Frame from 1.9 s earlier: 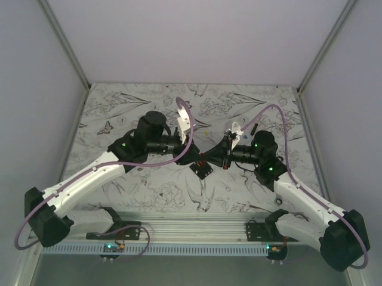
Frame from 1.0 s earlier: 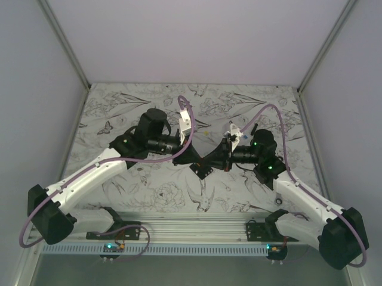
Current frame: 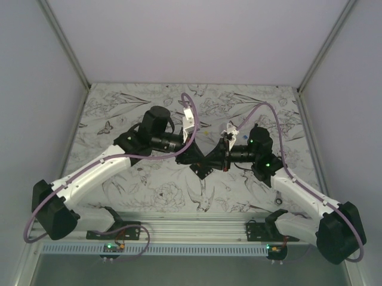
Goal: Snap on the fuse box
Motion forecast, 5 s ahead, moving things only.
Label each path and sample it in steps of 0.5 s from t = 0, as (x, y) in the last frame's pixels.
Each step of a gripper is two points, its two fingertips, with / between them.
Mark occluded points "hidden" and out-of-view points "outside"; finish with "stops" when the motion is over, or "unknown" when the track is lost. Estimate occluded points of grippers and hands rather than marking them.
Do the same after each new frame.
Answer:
robot's left gripper: (204, 158)/(205, 161) (200, 157)/(201, 161) (201, 157)/(202, 160) (201, 158)/(202, 160) (202, 159)/(202, 159) (192, 152)/(192, 152) (185, 158)/(186, 158) (185, 161)/(186, 161) (193, 161)/(193, 162) (200, 166)/(201, 166) (198, 167)/(198, 167)
robot's right gripper: (199, 163)/(199, 163) (199, 163)/(199, 163) (200, 163)/(200, 163) (200, 162)/(200, 162) (200, 162)/(200, 162) (207, 150)/(209, 148) (216, 159)/(217, 159) (209, 170)/(209, 169) (212, 166)/(214, 166) (235, 160)/(247, 161) (229, 165)/(241, 166)

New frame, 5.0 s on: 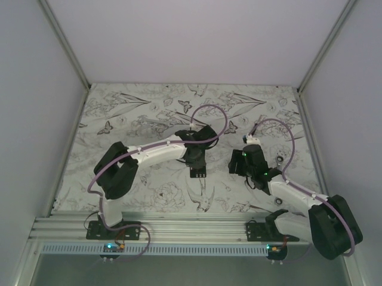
robot's right gripper: (229, 165)/(241, 166) (228, 165)/(241, 165) (226, 166)/(239, 166) (225, 166)/(238, 166) (224, 168)/(237, 168) (223, 169)/(236, 169) stops

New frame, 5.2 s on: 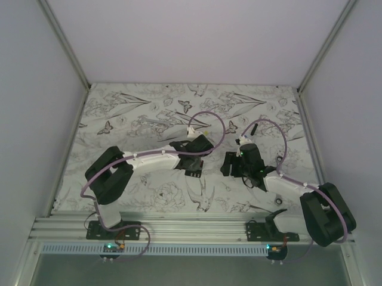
robot's left gripper: (193, 167)/(194, 167) (191, 169)/(192, 169) (186, 174)/(191, 174) (188, 171)/(194, 171) (189, 172)/(191, 171) (190, 171)/(190, 171) (190, 171)/(191, 171) (190, 172)/(191, 172) (190, 173)/(190, 173) (185, 174)/(193, 175) (176, 167)/(192, 166)

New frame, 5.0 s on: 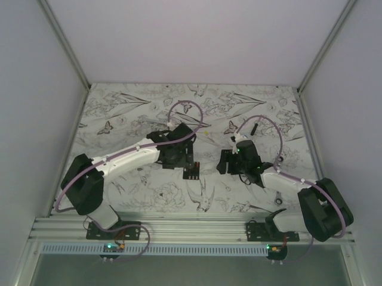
robot's left gripper: (174, 168)/(191, 167) (155, 176)/(174, 171) (148, 179)/(167, 171) (148, 179)/(167, 171) (149, 179)/(168, 171) (151, 179)/(169, 171) (152, 179)/(170, 171) (152, 179)/(170, 171) (155, 178)/(172, 170) (160, 170)/(177, 162) (160, 171)/(177, 163)
robot's right gripper: (217, 167)/(230, 166) (209, 145)/(220, 143) (203, 134)/(211, 131) (202, 133)/(207, 130) (206, 139)/(209, 137) (216, 161)/(220, 160) (217, 165)/(222, 163) stops

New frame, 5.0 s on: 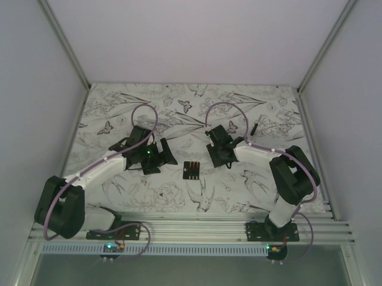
yellow blade fuse: hidden hidden hidden hidden hidden hidden hidden (184, 151) (188, 157) (191, 160) (193, 156)
robot's left gripper: (160, 171)/(177, 163) (160, 171)/(177, 163) (163, 169)/(179, 162) (173, 157)/(186, 155) (183, 149)/(187, 149) (186, 148)/(187, 148) (183, 151)/(184, 151) (190, 159)/(190, 159) (191, 164)/(192, 164) stops
robot's right gripper: (215, 164)/(221, 162) (216, 164)/(220, 163) (215, 160)/(218, 159) (196, 144)/(199, 144) (186, 143)/(189, 143) (184, 143)/(187, 144) (184, 146)/(190, 146) (192, 152)/(195, 146) (192, 160)/(193, 154) (192, 161)/(192, 158) (193, 158)/(193, 158)

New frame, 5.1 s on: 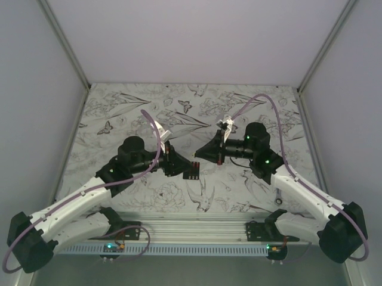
yellow blade fuse: (193, 155) (206, 154) hidden hidden hidden hidden hidden hidden hidden hidden hidden
robot's left gripper: (190, 162)/(193, 165) (177, 178)/(183, 178) (184, 175)/(187, 174) (189, 175)/(193, 174) (181, 175)/(189, 172) (170, 175)/(182, 169) stops
robot's right gripper: (195, 153)/(195, 153) (208, 152)/(208, 152) (211, 155)/(211, 155) (208, 162)/(208, 162) (201, 163)/(201, 163) (199, 166)/(199, 166) (199, 166)/(199, 166) (198, 166)/(198, 166) (197, 167)/(197, 167) (199, 170)/(201, 168) (199, 169)/(202, 167)

